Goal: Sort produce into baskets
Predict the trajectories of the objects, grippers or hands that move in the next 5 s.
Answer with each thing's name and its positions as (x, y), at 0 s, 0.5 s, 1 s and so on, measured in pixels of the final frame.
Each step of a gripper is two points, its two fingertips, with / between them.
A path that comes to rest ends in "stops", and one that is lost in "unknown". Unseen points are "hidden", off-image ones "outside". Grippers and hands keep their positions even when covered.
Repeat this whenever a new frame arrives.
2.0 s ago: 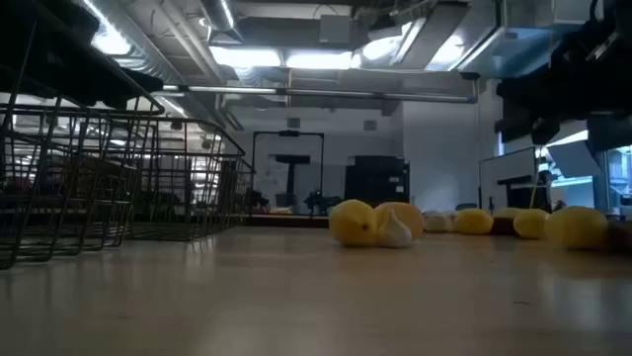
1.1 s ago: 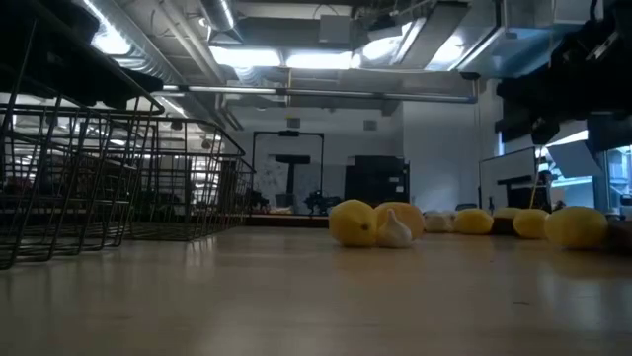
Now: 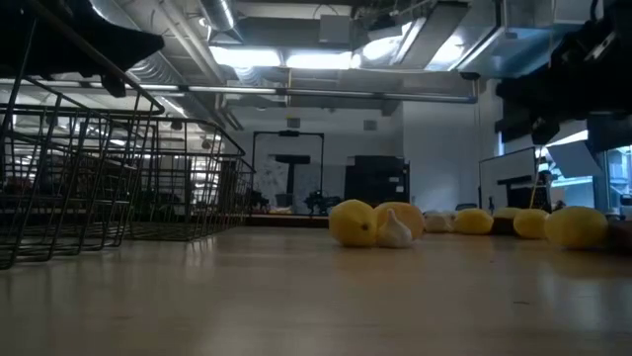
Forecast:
robot's left gripper: (163, 40)/(163, 40) (161, 23)/(160, 22) (172, 32)/(172, 32) (206, 40)/(206, 39) (270, 9)/(270, 9) (339, 20)/(340, 19) outside (404, 7)/(406, 6) (371, 4)/outside (235, 68)/(234, 61) (220, 141)/(219, 141)
robot's right gripper: (496, 96)/(495, 97) (494, 97)/(493, 99) (491, 100)/(491, 101) (491, 98)/(490, 99) (492, 73)/(491, 74) (497, 51)/(497, 52) (497, 52)/(496, 53) (485, 77)/(484, 79) stops

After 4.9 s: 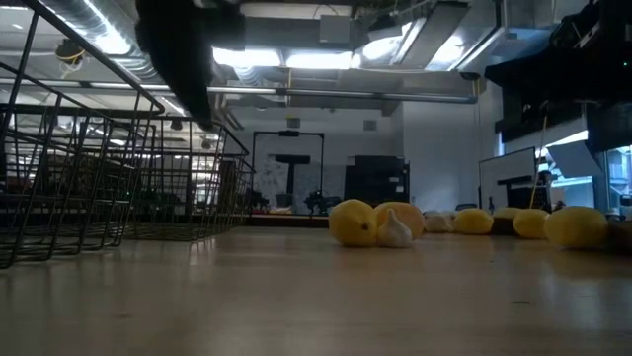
robot's left gripper: (211, 133)/(210, 131) (239, 141)/(239, 141) (299, 60)/(300, 53) (334, 59)/(339, 44) (373, 97)/(383, 86) (379, 150)/(388, 134) (389, 180)/(398, 168) (397, 206)/(401, 205) (398, 221)/(401, 222) (398, 220)/(400, 220) (402, 218)/(403, 218)

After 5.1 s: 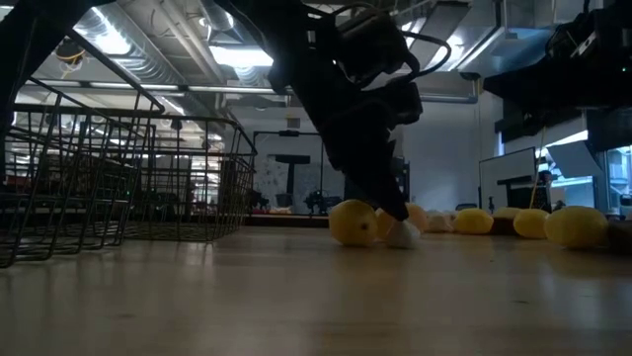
white garlic bulb: (403, 232) (404, 214) (386, 108) (326, 91) (280, 92) (251, 100) (223, 119) (198, 154) (186, 172) (185, 179) (178, 208)
robot's left gripper: (402, 218)/(403, 218) (404, 197)/(404, 197) (382, 89)/(383, 88) (323, 64)/(323, 64) (284, 82)/(284, 82) (253, 88)/(254, 88) (224, 104)/(225, 105) (198, 146)/(199, 147) (191, 161)/(191, 162) (189, 165)/(191, 166) (195, 160)/(201, 162)
robot's right gripper: (483, 90)/(483, 91) (483, 93)/(483, 94) (483, 94)/(483, 95) (483, 98)/(483, 99) (484, 100)/(483, 101) (485, 115)/(484, 116) stops

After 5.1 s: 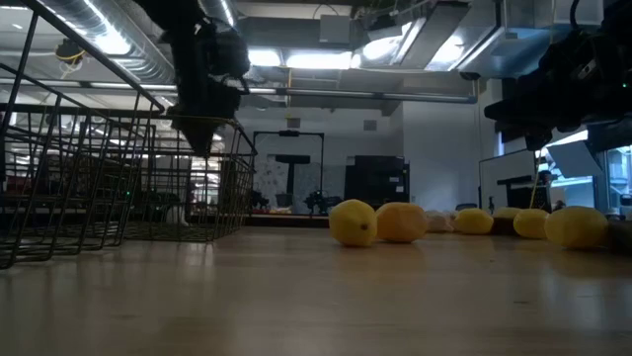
robot's left gripper: (202, 155)/(208, 157) (247, 122)/(251, 122) (295, 85)/(299, 82) (317, 57)/(321, 50) (337, 50)/(341, 38) (325, 79)/(330, 67) stops
robot's right gripper: (485, 117)/(485, 118) (485, 117)/(485, 118) (485, 117)/(485, 118) (485, 117)/(485, 118) (484, 115)/(484, 116) (481, 88)/(481, 89) (463, 75)/(458, 90) (438, 132)/(433, 138) (436, 167)/(426, 168) (422, 202)/(413, 199) (413, 225)/(402, 223)

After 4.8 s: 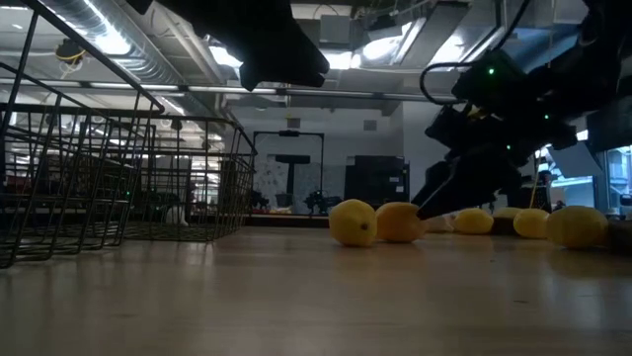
orange-yellow lemon: (401, 222) (399, 222) (396, 219) (379, 168) (361, 109) (354, 88) (355, 91) (354, 90) (354, 90) (323, 68) (271, 40)
robot's left gripper: (324, 83)/(328, 71) (324, 83)/(328, 71) (324, 84)/(329, 73) (322, 93)/(332, 74) (337, 100)/(350, 84) (336, 103)/(351, 88) (348, 84)/(362, 63) (347, 87)/(357, 73) (348, 86)/(358, 72) (320, 66)/(327, 52) (265, 34)/(269, 16)
robot's right gripper: (417, 216)/(405, 215) (412, 229)/(404, 228) (406, 224)/(402, 223) (391, 168)/(388, 172) (372, 114)/(367, 124) (366, 96)/(361, 108) (367, 99)/(362, 111) (365, 96)/(361, 108) (365, 91)/(359, 111) stops

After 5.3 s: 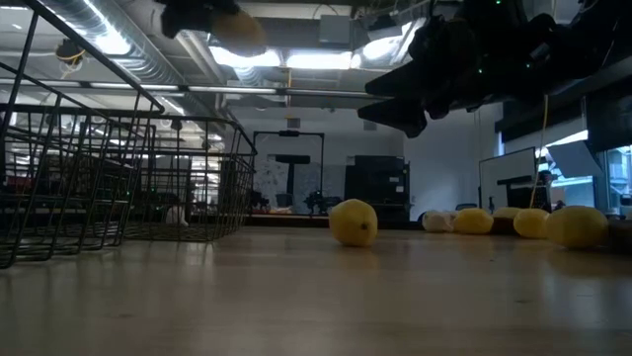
orange-yellow lemon: (238, 33) (194, 80) (196, 127) (191, 171) (184, 198) (181, 203) (176, 207) (172, 211) stops
robot's left gripper: (233, 34)/(237, 15) (191, 77)/(197, 65) (193, 123)/(204, 120) (189, 163)/(202, 166) (184, 187)/(195, 194) (179, 191)/(194, 201) (185, 159)/(200, 163) (214, 131)/(227, 126) (223, 127)/(236, 120) (226, 123)/(239, 114) (232, 120)/(246, 110)
robot's right gripper: (367, 90)/(359, 114) (367, 90)/(359, 115) (367, 92)/(360, 116) (368, 96)/(361, 120) (368, 96)/(361, 120) (367, 96)/(360, 120) (369, 103)/(362, 126) (373, 141)/(367, 158) (360, 175)/(357, 188) (365, 216)/(363, 222) (353, 206)/(355, 208)

